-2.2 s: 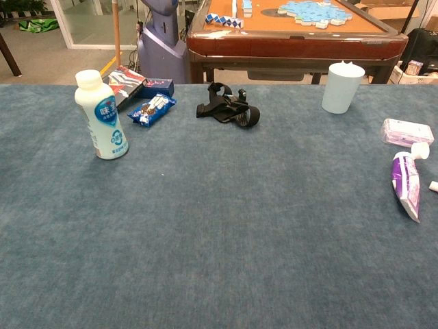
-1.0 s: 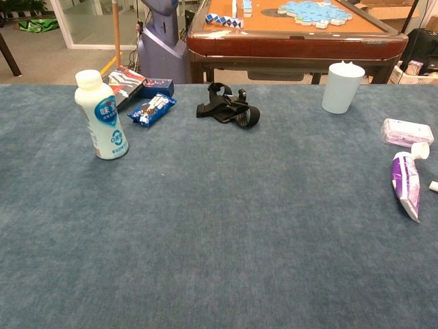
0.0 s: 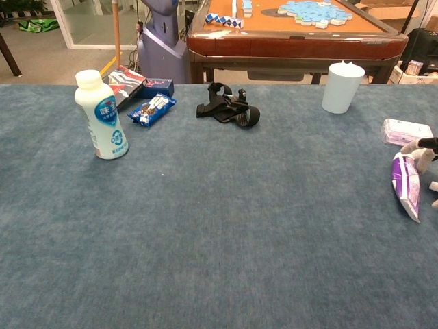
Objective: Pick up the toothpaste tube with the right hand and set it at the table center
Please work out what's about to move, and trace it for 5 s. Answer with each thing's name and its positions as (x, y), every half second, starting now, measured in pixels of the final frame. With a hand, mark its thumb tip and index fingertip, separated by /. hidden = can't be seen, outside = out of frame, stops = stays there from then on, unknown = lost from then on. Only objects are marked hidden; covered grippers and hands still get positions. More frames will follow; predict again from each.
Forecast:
purple and white toothpaste tube: (407, 182) (366, 183) (342, 183) (336, 183) (331, 182) (333, 182) (334, 182) (334, 182) (335, 175) (330, 167) (291, 156)
right robot hand: (432, 206)/(401, 151) (380, 203)/(347, 150) (365, 200)/(327, 146) (357, 203)/(317, 146) (337, 210)/(297, 153) (349, 196)/(316, 151) (342, 193)/(329, 172) (338, 191)/(329, 173) (337, 184)/(329, 166) (330, 174)/(322, 157) (293, 164)/(284, 146)

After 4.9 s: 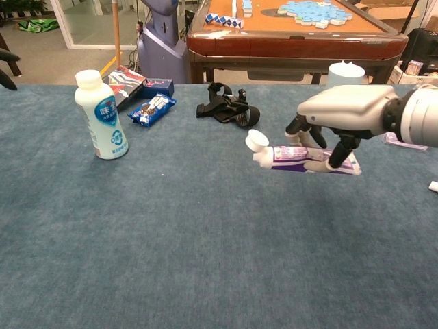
purple and white toothpaste tube: (303, 158) (251, 154) (221, 159) (211, 161) (210, 155) (214, 151) (207, 159) (165, 166) (111, 158) (82, 151) (75, 150)
right robot hand: (304, 165)/(296, 147) (254, 161)/(245, 143) (224, 165)/(215, 147) (215, 166)/(207, 149) (213, 160)/(206, 143) (216, 156)/(209, 138) (210, 166)/(206, 146) (169, 175)/(171, 154) (115, 168)/(123, 147) (85, 161)/(97, 140) (74, 158)/(90, 137)
left robot hand: (0, 120)/(19, 59) (51, 147)/(106, 103) (95, 164)/(155, 129) (110, 174)/(167, 139) (105, 178)/(160, 145) (91, 165)/(140, 127) (46, 89)/(98, 70) (3, 5)/(71, 27) (14, 0)/(88, 21) (42, 1)/(103, 30) (55, 7)/(113, 36)

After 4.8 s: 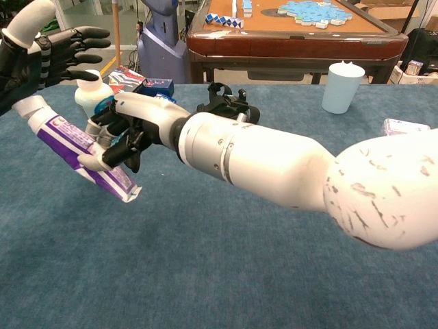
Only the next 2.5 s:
purple and white toothpaste tube: (75, 149) (74, 151) (94, 156) (164, 171) (224, 200) (221, 202)
right robot hand: (77, 158)/(92, 138) (70, 158)/(87, 136) (92, 164)/(104, 140) (164, 178)/(160, 156) (229, 188)/(207, 163) (275, 149)/(240, 95)
left robot hand: (51, 3)/(109, 33) (62, 12)/(118, 40) (54, 12)/(110, 39) (37, 26)/(91, 46) (17, 43)/(70, 56) (13, 85)/(39, 57)

